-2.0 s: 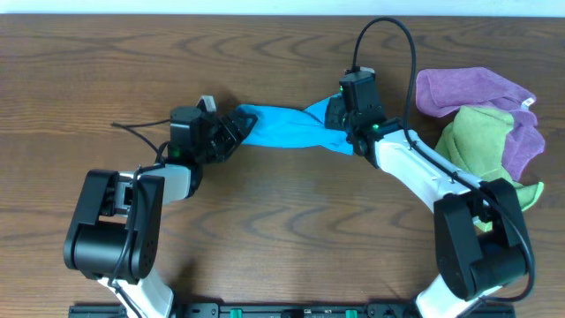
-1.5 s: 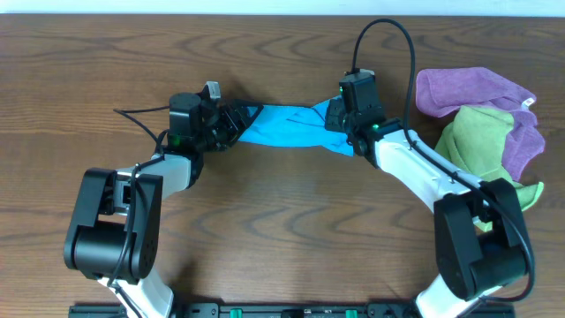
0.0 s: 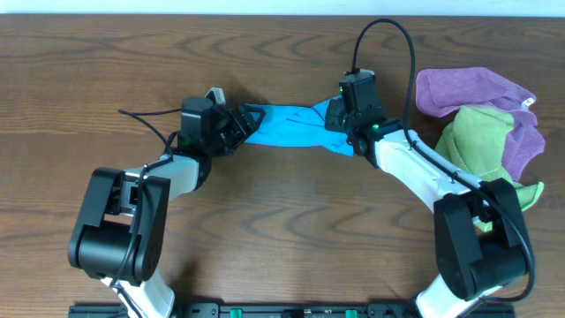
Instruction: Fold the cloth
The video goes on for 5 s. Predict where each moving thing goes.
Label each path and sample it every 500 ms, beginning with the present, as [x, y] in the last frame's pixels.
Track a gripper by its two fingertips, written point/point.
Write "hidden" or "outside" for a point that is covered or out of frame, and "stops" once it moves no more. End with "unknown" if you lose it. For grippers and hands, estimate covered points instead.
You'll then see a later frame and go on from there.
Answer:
blue cloth: [297, 125] [297, 125] [297, 125] [297, 125] [295, 122] [293, 110] [293, 87] [292, 80] [293, 112] [292, 126] [289, 130]
robot's left gripper: [249, 126]/[264, 113] [251, 128]/[265, 115] [251, 125]/[265, 113] [255, 121]/[270, 109] [267, 113]/[268, 112] [246, 68]/[246, 67] [238, 27]/[239, 27] [247, 53]/[248, 52] [250, 119]/[251, 119] [239, 165]/[239, 165] [238, 184]/[239, 184]
robot's right gripper: [337, 108]/[342, 109] [337, 108]/[342, 109] [337, 108]/[342, 109] [337, 108]/[342, 109] [338, 109]/[341, 110] [343, 88]/[343, 88] [350, 48]/[350, 48] [351, 75]/[351, 75] [355, 129]/[355, 129] [354, 169]/[354, 169] [350, 173]/[350, 173]

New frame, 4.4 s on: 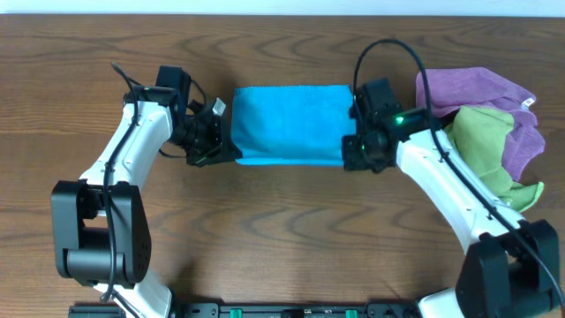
robot's left gripper: [240, 156]/[240, 155] [238, 187]/[238, 187] [241, 158]/[242, 157] [237, 122]/[238, 122] [234, 107]/[234, 107] [233, 112]/[235, 111] [221, 115]/[238, 103] [223, 105]/[237, 95] [259, 106]/[260, 106] [252, 108]/[252, 108] [251, 116]/[252, 115]
robot's right gripper: [355, 161]/[355, 161] [351, 181]/[351, 181] [348, 131]/[348, 131] [343, 106]/[343, 106] [340, 97]/[340, 97] [339, 101]/[339, 101] [340, 95]/[357, 93] [348, 106]/[374, 101] [352, 101]/[378, 107] [340, 107]/[362, 114] [339, 107]/[360, 114]

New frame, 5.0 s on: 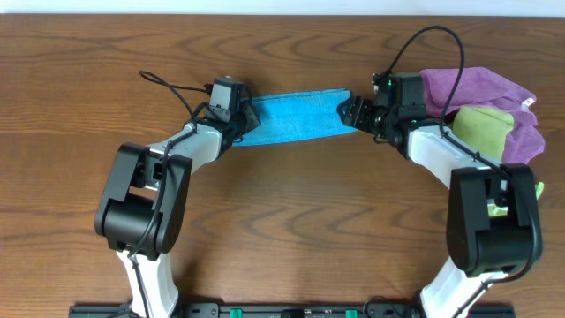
blue cloth: [292, 117] [292, 117] [291, 117] [286, 114] [279, 112] [271, 114] [265, 114] [261, 117] stops
robot's left gripper: [251, 116]/[252, 115] [251, 116]/[252, 115] [252, 116]/[252, 116] [251, 116]/[252, 115] [249, 115]/[250, 114] [250, 113]/[251, 113] [250, 113]/[250, 112] [222, 86]/[223, 85] [211, 81]/[212, 80] [208, 85]/[216, 78] [208, 115]/[231, 94]
robot's right gripper: [339, 107]/[360, 114] [337, 108]/[357, 117] [332, 107]/[345, 113] [333, 98]/[333, 98] [304, 94]/[304, 94] [273, 108]/[273, 108] [260, 101]/[260, 101] [253, 107]/[253, 107] [234, 113]/[245, 110] [228, 110]/[240, 107] [275, 100]/[313, 92]

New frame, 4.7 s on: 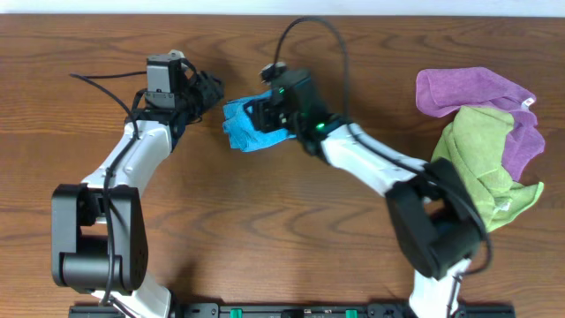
blue cloth: [261, 120] [261, 120] [261, 120] [261, 120] [261, 120] [262, 120] [251, 93] [214, 63] [181, 56] [161, 66] [158, 73]
robot's left gripper: [207, 94]/[222, 82] [211, 124]/[234, 102] [221, 134]/[243, 111] [225, 150]/[248, 126] [227, 149]/[247, 125] [235, 143]/[254, 119] [253, 119]/[254, 119] [199, 47]/[199, 46] [156, 46]/[157, 45] [151, 63]/[156, 55] [151, 95]/[172, 68]
robot's right gripper: [246, 106]/[266, 101] [300, 110]/[340, 100] [364, 131]/[409, 123] [378, 200]/[422, 195] [379, 205]/[423, 203] stops

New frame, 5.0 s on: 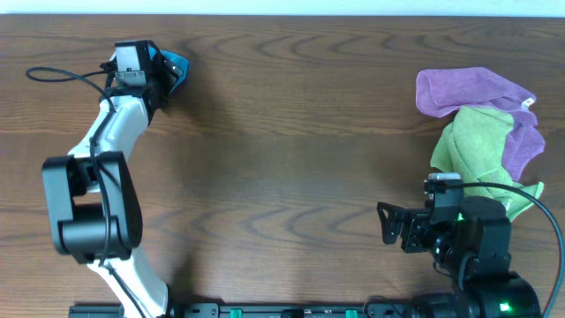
blue cloth: [158, 73] [157, 86] [157, 86] [157, 86] [157, 86] [156, 85] [155, 84] [155, 83] [155, 84] [155, 90] [155, 92]
robot's left gripper: [151, 95]/[172, 68] [139, 67]/[161, 45] [155, 58]/[159, 54] [161, 81]/[176, 62] [155, 94]/[171, 68] [160, 108]/[173, 80] [157, 101]/[168, 77] [161, 93]/[165, 85] [163, 87]/[164, 86] [160, 90]/[160, 90] [167, 115]/[167, 115]

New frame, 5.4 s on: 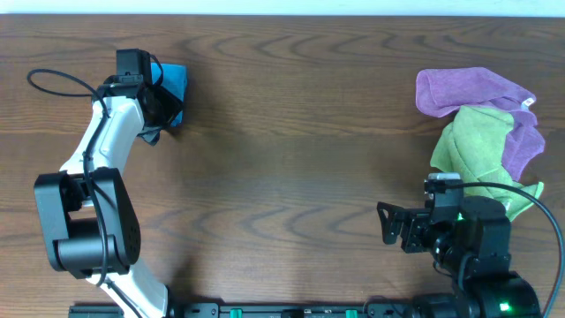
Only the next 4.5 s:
robot's left gripper: [160, 129]/[177, 107] [153, 118]/[175, 94] [134, 136]/[170, 111] [97, 184]/[142, 156] [76, 231]/[128, 204] [106, 235]/[153, 218] [137, 219]/[181, 214] [142, 224]/[185, 222] stops

